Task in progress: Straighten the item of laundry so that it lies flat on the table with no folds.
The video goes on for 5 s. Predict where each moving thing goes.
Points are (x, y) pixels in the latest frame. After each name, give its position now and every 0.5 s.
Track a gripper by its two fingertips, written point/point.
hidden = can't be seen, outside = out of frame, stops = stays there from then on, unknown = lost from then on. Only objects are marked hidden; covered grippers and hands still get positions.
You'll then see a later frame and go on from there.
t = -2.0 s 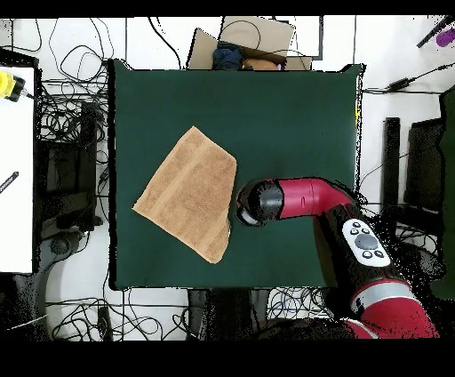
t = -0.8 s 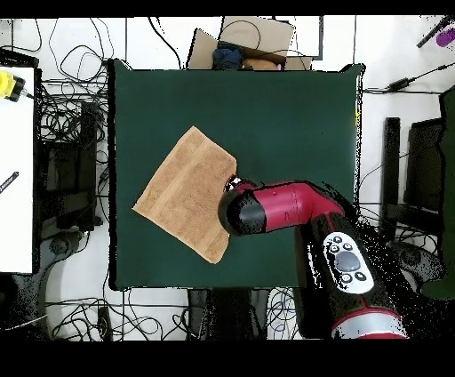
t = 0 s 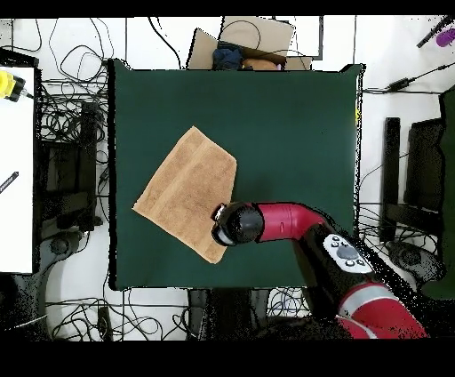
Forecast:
tan towel: (191, 195) (191, 196) (190, 196) (190, 196) (190, 195) (192, 194) (194, 188) (198, 175) (195, 165) stops
gripper: (219, 219)/(230, 226) (207, 226)/(217, 232) (202, 224)/(213, 230) (202, 223)/(213, 229) (208, 226)/(208, 226) (211, 226)/(211, 226) (224, 213)/(224, 213) (230, 183)/(232, 183) (210, 165)/(219, 157) (170, 154)/(181, 147) (241, 145)/(254, 145)

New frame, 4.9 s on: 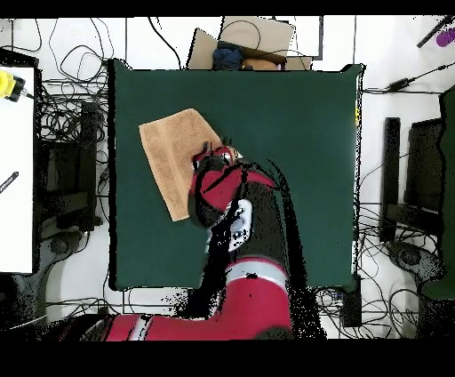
tan towel: (195, 163) (195, 163) (195, 163) (195, 163) (194, 162) (189, 162) (184, 161) (182, 161) (179, 162) (169, 168) (167, 169)
gripper: (197, 145)/(210, 139) (254, 162)/(266, 165) (251, 162)/(263, 166) (251, 160)/(263, 164) (250, 160)/(262, 164) (231, 155)/(244, 155) (217, 152)/(229, 150) (217, 152)/(229, 150) (216, 152)/(228, 150) (199, 177)/(212, 174) (197, 196)/(210, 195)

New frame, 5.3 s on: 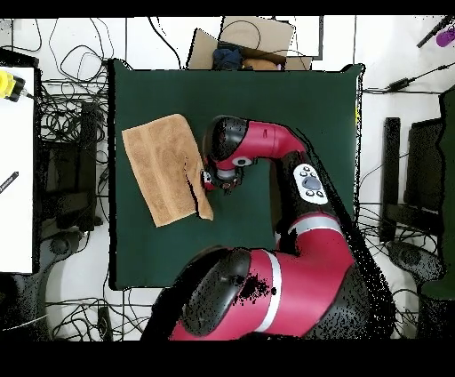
tan towel: (167, 169) (170, 169) (177, 168) (177, 168) (177, 168) (177, 168) (177, 168) (179, 166) stops
gripper: (209, 195)/(223, 195) (212, 181)/(225, 181) (200, 171)/(214, 170) (197, 161)/(212, 160) (207, 152)/(220, 153) (204, 151)/(216, 152) (203, 151)/(216, 151) (211, 151)/(211, 151) (211, 151)/(211, 151) (211, 151)/(211, 151) (209, 146)/(209, 146)

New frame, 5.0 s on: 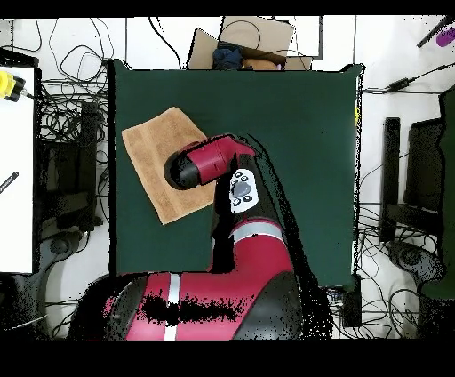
tan towel: (179, 164) (182, 154) (196, 144) (208, 135) (208, 134) (208, 136) (211, 138) (224, 141) (238, 143) (239, 138) (237, 133)
gripper: (209, 146)/(209, 146) (206, 128)/(206, 128) (220, 124)/(220, 124) (228, 114)/(228, 114) (216, 113)/(216, 113) (215, 118)/(215, 118) (217, 123)/(217, 123) (241, 130)/(241, 130) (254, 138)/(254, 138) (250, 127)/(250, 127) (244, 131)/(244, 131)

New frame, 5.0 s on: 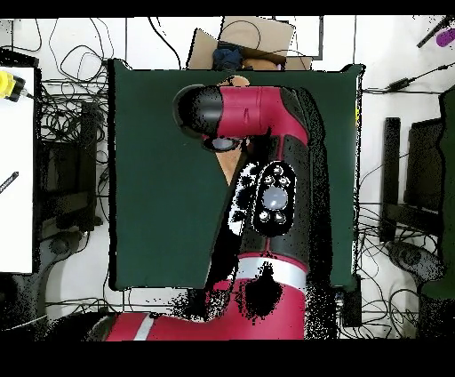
tan towel: (237, 133) (233, 128) (223, 129) (198, 154) (192, 174) (196, 175) (199, 174) stops
gripper: (244, 131)/(244, 131) (240, 142)/(240, 142) (228, 141)/(228, 141) (188, 165)/(188, 165) (182, 190)/(182, 190) (197, 192)/(197, 192) (206, 184)/(217, 188) (206, 183)/(220, 186) (213, 178)/(226, 182) (243, 157)/(256, 162) (259, 146)/(273, 150)

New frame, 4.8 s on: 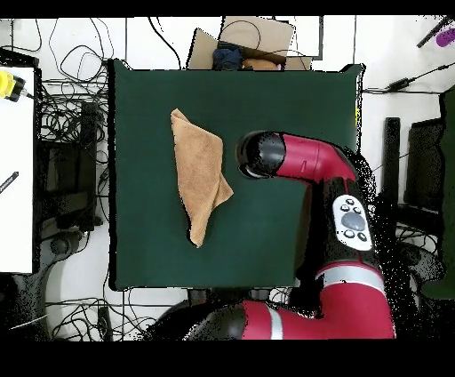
gripper: (256, 150)/(269, 155) (256, 149)/(269, 153) (244, 162)/(257, 165) (243, 175)/(256, 178) (241, 183)/(254, 186) (223, 192)/(236, 194) (205, 204)/(218, 205) (209, 208)/(222, 210) (209, 208)/(221, 210) (206, 205)/(219, 207) (203, 188)/(217, 190)

